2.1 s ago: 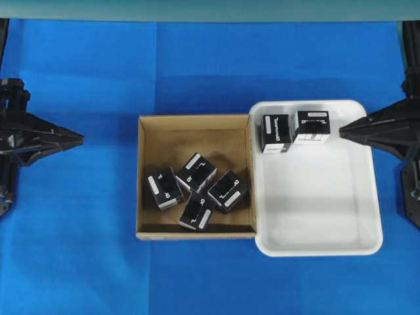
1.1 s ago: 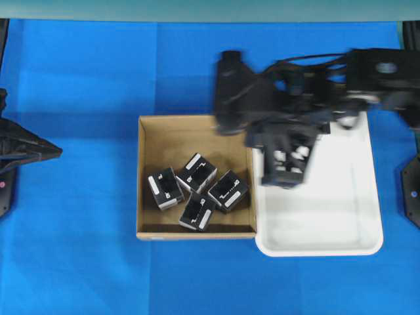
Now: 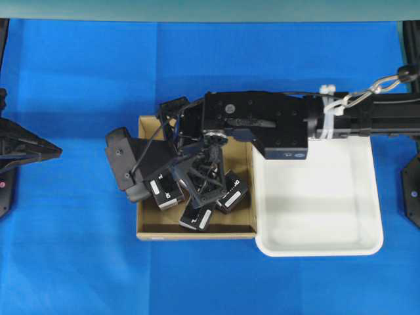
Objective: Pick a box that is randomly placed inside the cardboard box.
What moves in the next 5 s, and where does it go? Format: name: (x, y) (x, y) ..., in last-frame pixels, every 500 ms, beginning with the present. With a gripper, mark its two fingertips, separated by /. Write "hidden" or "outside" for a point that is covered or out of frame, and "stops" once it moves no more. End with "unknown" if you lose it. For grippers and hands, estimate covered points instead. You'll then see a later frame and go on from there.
small black box with white label: (165, 188) (165, 188) (165, 188) (165, 188) (165, 188) (164, 181) (178, 139) (241, 106) (290, 121) (290, 157) (286, 174)
robot's right gripper: (177, 169)/(175, 165) (168, 200)/(149, 158) (167, 205)/(150, 163) (171, 206)/(154, 166) (171, 206)/(154, 167) (163, 199)/(151, 168) (172, 144)/(164, 104) (239, 119)/(234, 74) (293, 137)/(291, 96) (291, 168)/(288, 132) (285, 188)/(283, 155)

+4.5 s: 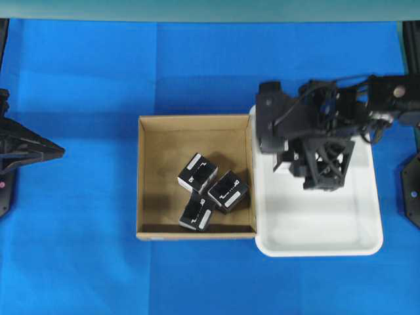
small black box with white label: (290, 156) (286, 174) (282, 175) stops
robot's left gripper: (63, 151)/(63, 151) (64, 150)/(64, 150) (65, 150)/(65, 150) (70, 153)/(70, 153) (68, 152)/(68, 152) (65, 149)/(65, 149) (65, 149)/(65, 149) (65, 148)/(65, 148) (55, 146)/(55, 146) (51, 150)/(51, 150) (49, 146)/(49, 146)
robot's right gripper: (291, 168)/(288, 132) (285, 188)/(283, 155) (279, 191)/(277, 160) (278, 191)/(276, 160) (274, 195)/(271, 154) (259, 186)/(256, 141) (244, 167)/(248, 116) (252, 168)/(255, 114) (289, 184)/(285, 125) (311, 188)/(305, 129) (311, 192)/(305, 133)

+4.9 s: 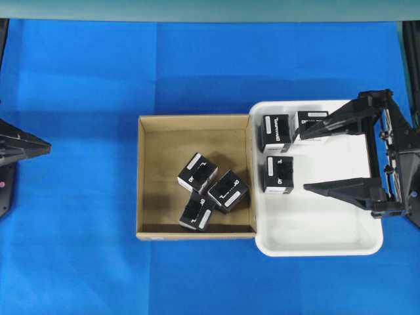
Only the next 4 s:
robot's left gripper: (48, 147)/(48, 147) (48, 145)/(48, 145) (47, 143)/(47, 143) (48, 139)/(48, 139) (53, 139)/(53, 139) (56, 140)/(56, 140) (55, 140)/(55, 140) stops
robot's right gripper: (310, 191)/(304, 133) (326, 192)/(319, 133) (328, 192)/(321, 133) (330, 192)/(323, 135) (348, 190)/(341, 131) (363, 190)/(356, 130) (372, 189)/(364, 130) stops

